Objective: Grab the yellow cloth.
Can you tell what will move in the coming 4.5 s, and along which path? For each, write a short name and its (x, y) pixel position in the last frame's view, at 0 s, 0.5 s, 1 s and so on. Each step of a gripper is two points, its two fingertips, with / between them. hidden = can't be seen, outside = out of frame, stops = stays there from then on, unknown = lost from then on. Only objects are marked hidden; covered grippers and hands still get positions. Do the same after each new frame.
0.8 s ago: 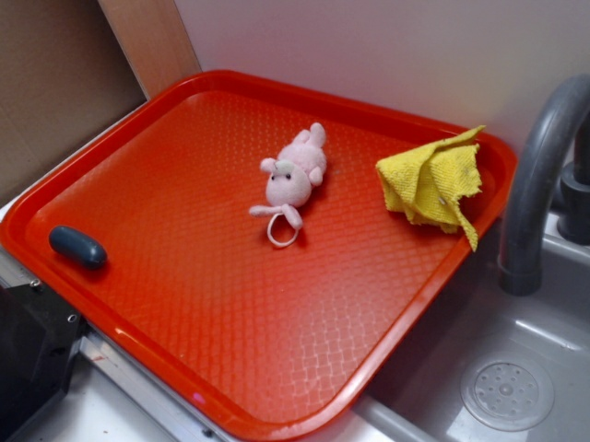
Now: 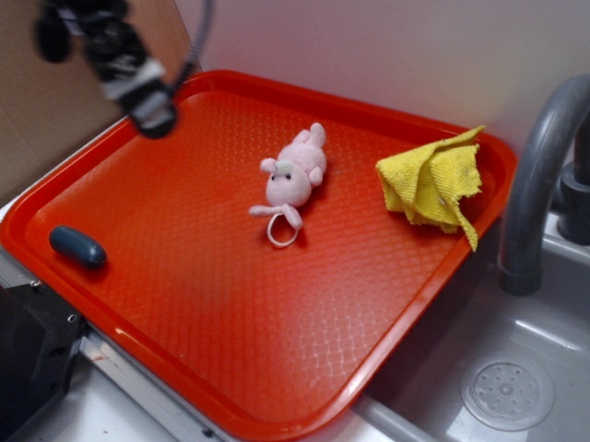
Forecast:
yellow cloth: (431, 183) (431, 183) (431, 183) (431, 183) (431, 183) (430, 185) (425, 193) (356, 186) (306, 116) (269, 14)
pink plush bunny: (294, 178) (294, 178) (294, 178) (294, 178) (294, 178) (294, 178) (294, 178) (292, 178) (279, 178) (276, 181)
robot's right gripper: (139, 56)/(169, 101) (323, 70)/(334, 119) (337, 71)/(348, 113) (339, 71)/(349, 112) (469, 118)/(475, 171) (501, 146)/(502, 208) (477, 189)/(483, 244) (404, 184)/(409, 210) (344, 130)/(351, 145) outside

